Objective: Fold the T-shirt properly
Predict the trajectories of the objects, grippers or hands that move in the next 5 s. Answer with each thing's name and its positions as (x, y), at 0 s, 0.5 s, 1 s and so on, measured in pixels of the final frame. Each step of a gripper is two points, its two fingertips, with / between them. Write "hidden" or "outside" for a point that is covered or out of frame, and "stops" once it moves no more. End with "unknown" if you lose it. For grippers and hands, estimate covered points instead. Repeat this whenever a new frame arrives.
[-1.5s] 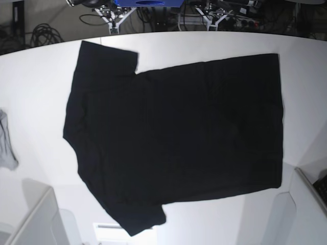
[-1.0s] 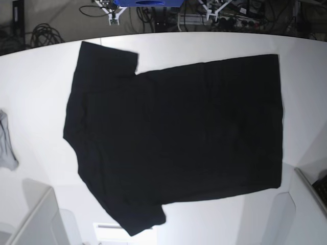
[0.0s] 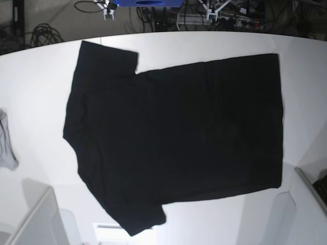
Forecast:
robot's left gripper: (211, 2)/(205, 1) outside outside outside (239, 15)/(239, 15) (262, 38)/(261, 38) (274, 36)/(264, 39) (283, 41)/(266, 49) (282, 38)/(269, 47) (280, 48)/(267, 58) (286, 58)/(275, 70)
robot's right gripper: (115, 1)/(115, 1) outside outside outside (67, 43)/(67, 43) (80, 77)/(75, 76) (72, 88)/(59, 81) (88, 77)/(75, 71) (85, 74)/(79, 71) (84, 69)/(84, 69) (84, 69)/(84, 69)

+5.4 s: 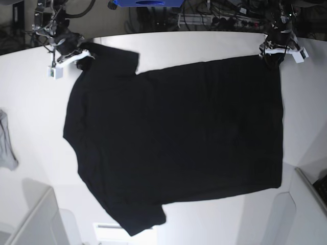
black T-shirt: (171, 133) (172, 133) (168, 127) (167, 121) (166, 122) (168, 126) (170, 133) (169, 139) (169, 143) (169, 146) (169, 147)
robot's left gripper: (275, 65)/(269, 70) (272, 66)/(272, 66) (274, 66)/(273, 67) (273, 57)/(272, 57) (267, 67)/(266, 67) (269, 85)/(268, 85) (276, 97)/(276, 97) (276, 95)/(276, 96) (280, 99)/(279, 100) (288, 110)/(287, 110) (283, 120)/(283, 120)
robot's right gripper: (84, 70)/(84, 70) (84, 70)/(84, 69) (76, 62)/(75, 62) (77, 51)/(77, 50) (74, 73)/(73, 73) (77, 99)/(76, 99) (75, 117)/(74, 117) (75, 126)/(75, 126) (83, 135)/(83, 135) (84, 144)/(84, 144) (85, 149)/(84, 149)

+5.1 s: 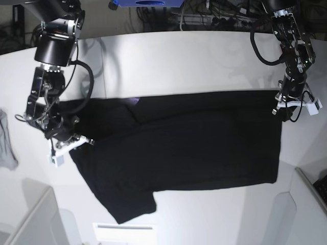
black T-shirt: (169, 147) (169, 147) (169, 147) (169, 147) (169, 147) (167, 142) (163, 128) (161, 111) (162, 102) stops
robot's left gripper: (283, 121)/(283, 122) (305, 117)/(292, 133) (293, 86)/(283, 102) (286, 94)/(277, 110) (283, 98)/(276, 109) (277, 100)/(276, 100) (275, 85)/(275, 86) (275, 70)/(274, 71) (275, 58)/(274, 58) (275, 56)/(274, 57) (305, 65)/(288, 78)
robot's right gripper: (85, 149)/(84, 149) (76, 151)/(67, 145) (73, 111)/(60, 99) (69, 110)/(60, 95) (69, 121)/(62, 106) (64, 109)/(63, 108) (53, 92)/(52, 91) (51, 70)/(51, 69) (54, 60)/(53, 59) (55, 59)/(51, 55) (42, 75)/(33, 64)

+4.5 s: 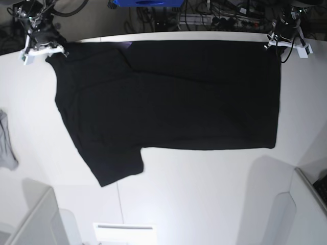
robot's left gripper: (275, 56)/(274, 57) (305, 65)/(288, 78) (295, 105)/(293, 105) (285, 116)/(285, 116) (287, 125)/(287, 125) (295, 128)/(283, 135) (296, 138)/(284, 145) (279, 148)/(265, 153) (275, 148)/(263, 154) (266, 148)/(266, 148) (264, 147)/(264, 148)
robot's right gripper: (55, 59)/(51, 55) (42, 75)/(33, 64) (62, 124)/(51, 116) (79, 152)/(67, 145) (86, 168)/(71, 163) (93, 167)/(80, 164) (88, 165)/(88, 165) (89, 166)/(89, 165) (90, 166)/(89, 165) (91, 165)/(90, 165) (82, 163)/(82, 163)

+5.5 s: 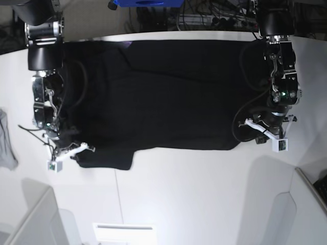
black T-shirt: (159, 98) (159, 94) (158, 90) (158, 83) (159, 79) (160, 76) (162, 73) stops
robot's left gripper: (257, 143)/(256, 143) (254, 131)/(253, 131) (259, 119)/(258, 119) (267, 106)/(266, 106) (266, 96)/(265, 96) (276, 92)/(275, 92) (276, 91)/(275, 91) (283, 92)/(282, 92) (284, 83)/(283, 83) (283, 82)/(283, 82) (295, 82)/(273, 84)
robot's right gripper: (77, 161)/(77, 161) (71, 154)/(70, 153) (74, 143)/(74, 143) (60, 137)/(60, 137) (57, 127)/(57, 127) (58, 115)/(58, 115) (54, 97)/(53, 97) (55, 87)/(54, 86) (59, 76)/(59, 75) (63, 75)/(62, 74) (56, 81)/(47, 75)

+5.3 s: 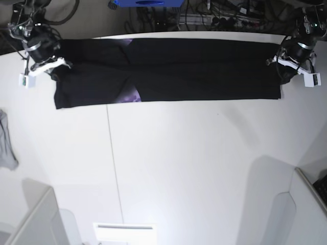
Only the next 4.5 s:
black T-shirt: (163, 71) (163, 74) (164, 78) (162, 93) (160, 105) (160, 105) (160, 105) (160, 105) (160, 105) (171, 104)
robot's left gripper: (278, 84)/(278, 84) (267, 79)/(267, 79) (266, 82)/(265, 82) (261, 103)/(261, 103) (261, 119)/(261, 119) (280, 128)/(280, 128) (301, 102)/(278, 104) (281, 95)/(257, 98) (267, 99)/(260, 100) (273, 96)/(271, 96)
robot's right gripper: (58, 84)/(58, 84) (62, 78)/(62, 78) (64, 90)/(64, 90) (64, 108)/(63, 107) (64, 121)/(64, 121) (56, 134)/(56, 134) (61, 123)/(61, 123) (82, 118)/(82, 118) stops

